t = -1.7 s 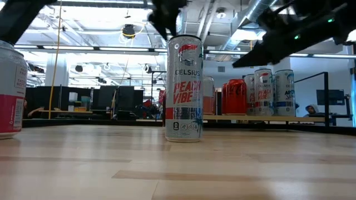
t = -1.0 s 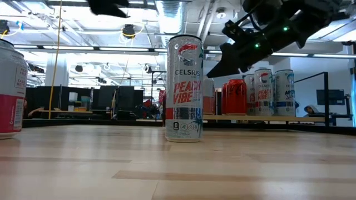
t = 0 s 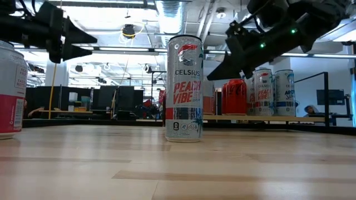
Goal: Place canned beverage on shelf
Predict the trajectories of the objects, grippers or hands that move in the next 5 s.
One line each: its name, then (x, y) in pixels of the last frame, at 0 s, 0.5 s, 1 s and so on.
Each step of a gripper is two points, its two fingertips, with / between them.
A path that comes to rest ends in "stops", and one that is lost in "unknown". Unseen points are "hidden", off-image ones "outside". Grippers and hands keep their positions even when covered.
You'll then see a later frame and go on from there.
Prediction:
robot's left gripper: (92, 51)/(97, 41) (93, 69)/(99, 61) stops
robot's right gripper: (207, 79)/(207, 79) (207, 78)/(207, 78) (207, 79)/(207, 79) (216, 66)/(216, 66) (205, 79)/(205, 79) (192, 83)/(193, 83) (195, 84)/(195, 84) (198, 85)/(198, 85) (198, 86)/(199, 86) (202, 91)/(202, 91) (206, 93)/(206, 93)

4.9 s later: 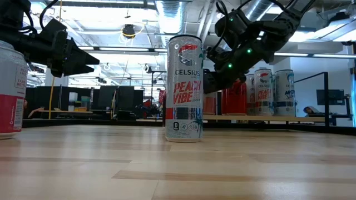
robot's right gripper: (204, 93)/(205, 93) (208, 93)/(209, 92) (208, 93)/(209, 93) (209, 92)/(210, 92) (212, 90)/(213, 90) (207, 65)/(208, 65) outside outside outside (146, 40)/(146, 41) (202, 49)/(202, 49)

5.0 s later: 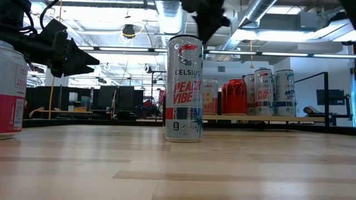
robot's right gripper: (202, 49)/(202, 49) (236, 84)/(237, 84) (239, 96)/(240, 96) (239, 96)/(239, 96) (238, 96)/(239, 96) (232, 85)/(233, 85) (192, 33)/(193, 33) (124, 19)/(125, 19) outside outside outside/(22, 9)

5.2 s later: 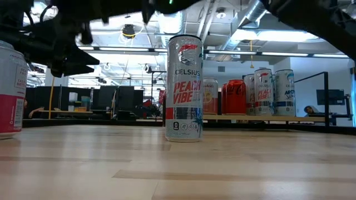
white and pink Spindrift can: (8, 90) (8, 90) (8, 90) (8, 90) (8, 89) (11, 85) (60, 36) hidden (223, 21) (223, 59) (214, 79)
robot's right gripper: outside/(24, 26) outside/(14, 41) outside/(15, 45) outside/(7, 68) outside/(7, 66) outside/(4, 61) outside/(49, 16) outside outside/(223, 9) (211, 43)/(216, 54) (205, 68)/(212, 76)

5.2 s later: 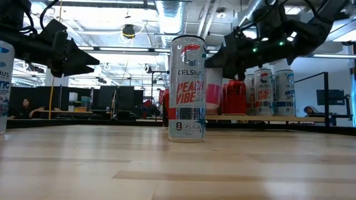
white and pink Spindrift can: (211, 86) (211, 86) (213, 89) (215, 92) stops
robot's right gripper: (201, 66)/(208, 75) (200, 65)/(207, 71) (203, 74)/(211, 79) (205, 76)/(213, 81) (205, 78)/(214, 84) (203, 74)/(213, 80) (194, 56)/(204, 62) (210, 34)/(218, 44) (218, 65)/(225, 69) (225, 81)/(229, 81) (228, 92)/(228, 92)

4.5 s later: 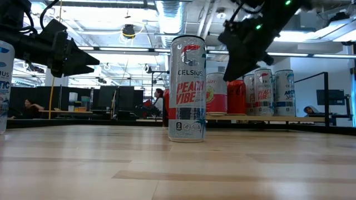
robot's right gripper: (224, 81)/(228, 82) (228, 92)/(228, 92) (228, 95)/(229, 95) (226, 95)/(226, 95) (229, 92)/(229, 92) (217, 86)/(217, 86) (219, 88)/(219, 88) (222, 89)/(222, 89) (217, 86)/(217, 86) (219, 88)/(219, 88) (221, 87)/(221, 87)

